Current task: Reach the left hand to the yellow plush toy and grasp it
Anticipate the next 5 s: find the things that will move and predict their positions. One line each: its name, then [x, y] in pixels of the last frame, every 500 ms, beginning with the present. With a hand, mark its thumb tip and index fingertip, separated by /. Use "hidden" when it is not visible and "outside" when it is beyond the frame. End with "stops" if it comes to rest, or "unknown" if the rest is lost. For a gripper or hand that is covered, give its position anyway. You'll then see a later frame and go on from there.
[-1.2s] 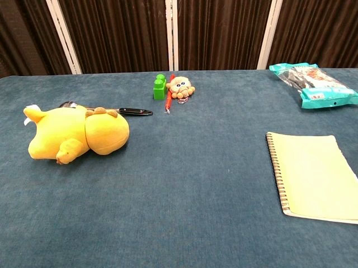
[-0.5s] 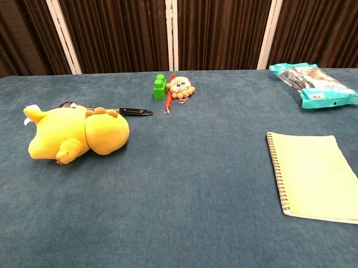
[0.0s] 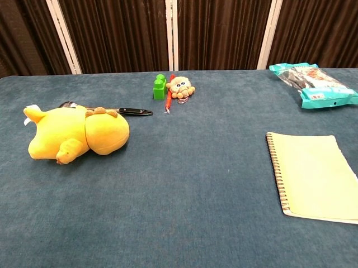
yellow plush toy: [78, 133] [78, 133] [78, 133] [81, 132] [83, 132] [77, 133] [69, 131] [73, 132] [77, 133] stops
left robot hand: outside [12, 110]/[30, 83] [40, 117]/[69, 93] [67, 127]/[93, 104] [85, 128]/[110, 106] [77, 128]/[102, 105] [55, 124]/[81, 100] [60, 125]/[87, 103] [76, 120]/[104, 98] outside outside

